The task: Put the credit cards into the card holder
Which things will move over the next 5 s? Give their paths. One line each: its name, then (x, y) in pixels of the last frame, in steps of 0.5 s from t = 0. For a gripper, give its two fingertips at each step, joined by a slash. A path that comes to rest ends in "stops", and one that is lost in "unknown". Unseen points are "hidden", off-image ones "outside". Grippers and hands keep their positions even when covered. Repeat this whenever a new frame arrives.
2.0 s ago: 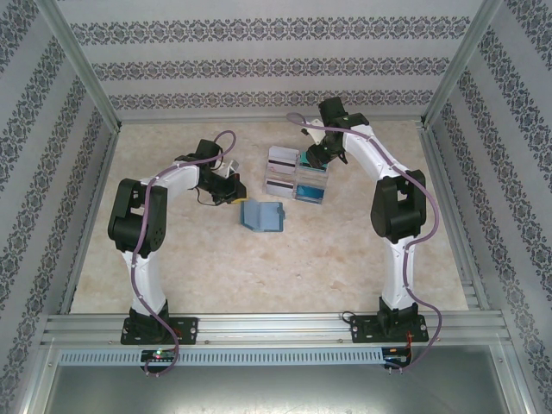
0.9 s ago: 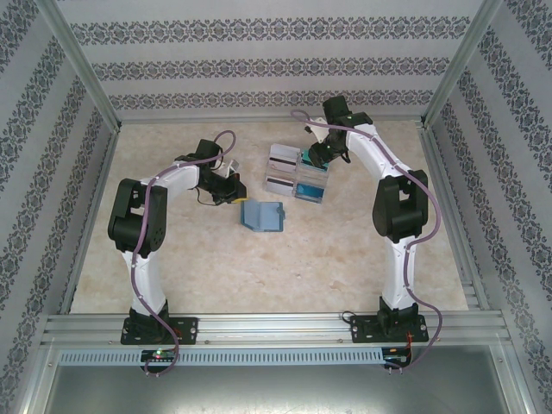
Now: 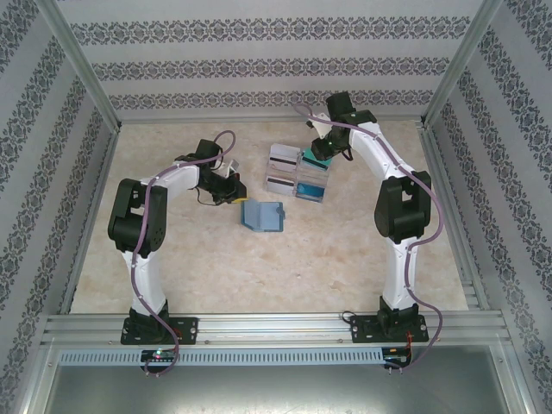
green credit card: (317, 158) (315, 157) (314, 154) (319, 151) (296, 176) (274, 205) (273, 215) (272, 215) (269, 218) (269, 221) (264, 221)
robot's left gripper: (247, 199)/(247, 198) (247, 199)/(247, 198) (247, 199)/(247, 198) (247, 199)/(247, 199) (248, 202)/(248, 202) (246, 208)/(246, 208) (245, 214)/(246, 214) stops
robot's right gripper: (318, 154)/(323, 151) (319, 152)/(321, 151) (319, 147)/(320, 147) (324, 146)/(324, 146) (312, 155)/(312, 155) (278, 202)/(278, 202) (277, 210)/(278, 210) (276, 211)/(277, 211) (274, 212)/(274, 212) stops

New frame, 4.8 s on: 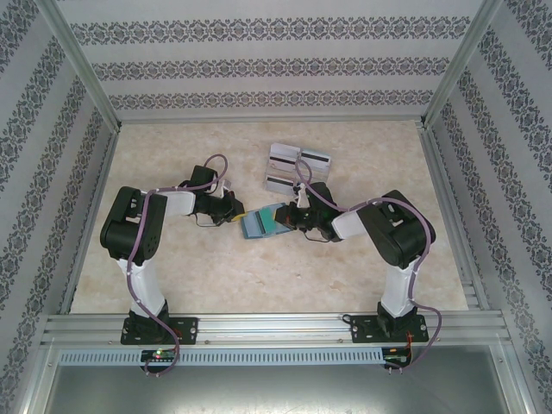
green credit card: (266, 221) (263, 220) (261, 221) (259, 224) (258, 225) (256, 227) (254, 228) stops
robot's left gripper: (245, 214)/(245, 214) (245, 214)/(245, 214) (241, 214)/(247, 209) (233, 214)/(238, 210) (232, 224)/(235, 222) (235, 226)/(237, 224) (235, 225)/(237, 223) (235, 224)/(237, 223) (232, 206)/(234, 205) (238, 185)/(243, 182) (250, 199)/(254, 197)
robot's right gripper: (273, 217)/(273, 217) (268, 216)/(269, 216) (268, 220)/(269, 221) (268, 221)/(268, 221) (266, 222)/(266, 222) (263, 224)/(263, 225) (258, 227)/(258, 227) (260, 221)/(264, 222) (275, 202)/(281, 203) (303, 185)/(312, 188) (269, 258)/(278, 257)

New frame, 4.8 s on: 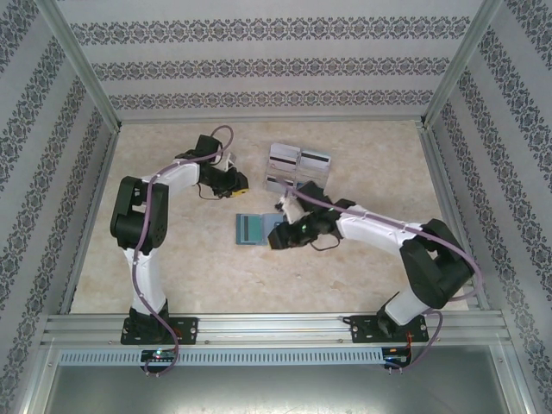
blue card holder: (262, 229) (258, 228) (255, 228) (253, 227) (251, 227) (248, 228) (249, 228) (252, 228) stops
robot's left gripper: (244, 192)/(249, 189) (250, 211)/(254, 209) (239, 226)/(242, 225) (245, 240)/(248, 238) (234, 210)/(236, 208) (241, 184)/(244, 183) (245, 195)/(248, 193) (243, 205)/(245, 203) (242, 206)/(244, 205) (241, 202)/(244, 200) (245, 185)/(249, 183)
robot's right gripper: (270, 245)/(279, 244) (269, 253)/(278, 252) (263, 230)/(273, 230) (243, 204)/(252, 204) (257, 209)/(266, 208) (245, 259)/(254, 255) (249, 251)/(258, 248) (254, 243)/(264, 240) (259, 233)/(269, 231) (292, 203)/(303, 204) (321, 158)/(337, 155)

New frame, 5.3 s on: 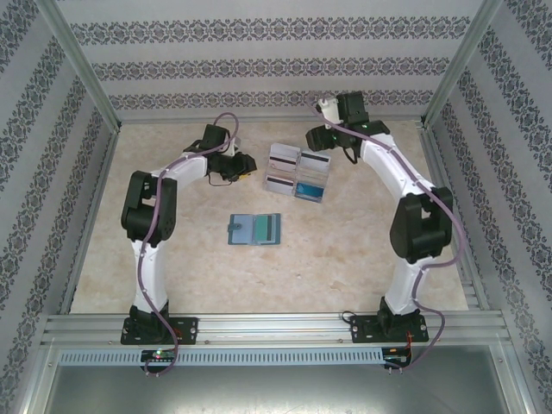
white credit card with black stripe: (285, 155) (285, 155) (286, 154) (286, 154) (287, 154) (287, 154) (287, 154) (287, 149) (287, 148) (289, 145) (289, 143)
robot's left gripper: (250, 173)/(256, 170) (260, 169)/(267, 165) (265, 170)/(272, 166) stops
robot's right gripper: (311, 139)/(329, 134) (285, 146)/(299, 137) (284, 149)/(298, 139) (285, 152)/(298, 143) (287, 151)/(300, 142) (288, 151)/(300, 142) (288, 150)/(301, 142) (289, 146)/(300, 139) (289, 146)/(296, 141) (292, 141)/(297, 138) (291, 139)/(293, 138)

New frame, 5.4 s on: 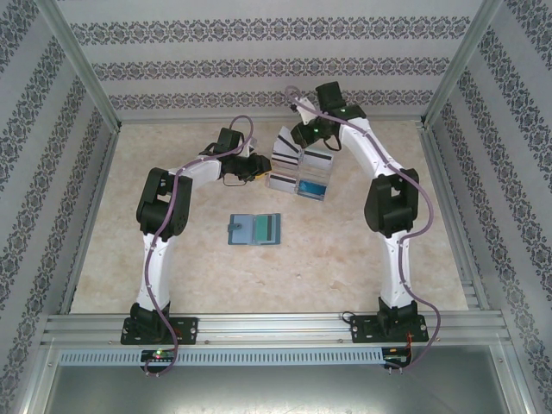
white credit card with black stripe: (290, 141) (283, 173) (277, 204) (270, 235) (267, 233) (265, 230) (262, 228) (260, 223) stops
robot's left gripper: (267, 173)/(272, 170) (265, 173)/(271, 170) (252, 178)/(257, 174) (226, 214)/(231, 210) (219, 240)/(224, 238) (222, 241)/(226, 239) (224, 241)/(228, 239) (229, 239)/(233, 237) (231, 238)/(235, 236) stops
robot's right gripper: (295, 137)/(295, 137) (302, 129)/(302, 129) (283, 172)/(283, 172) (274, 233)/(274, 233) (268, 228)/(269, 228) (266, 226)/(267, 226) (266, 225)/(266, 225) (264, 221)/(264, 221) stops

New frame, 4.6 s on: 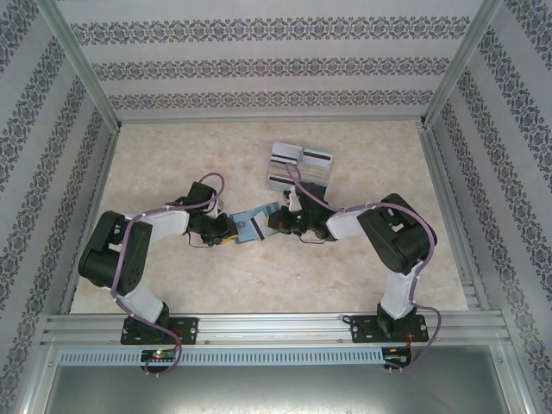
robot's right gripper: (267, 224)/(267, 224) (263, 218)/(264, 218) (261, 217)/(261, 218) (256, 222)/(259, 222) (259, 218)/(267, 218) (262, 220)/(270, 220) (258, 223)/(267, 224) (262, 224)/(271, 223) (258, 225)/(267, 224) (249, 230)/(258, 229) (257, 217)/(266, 217)

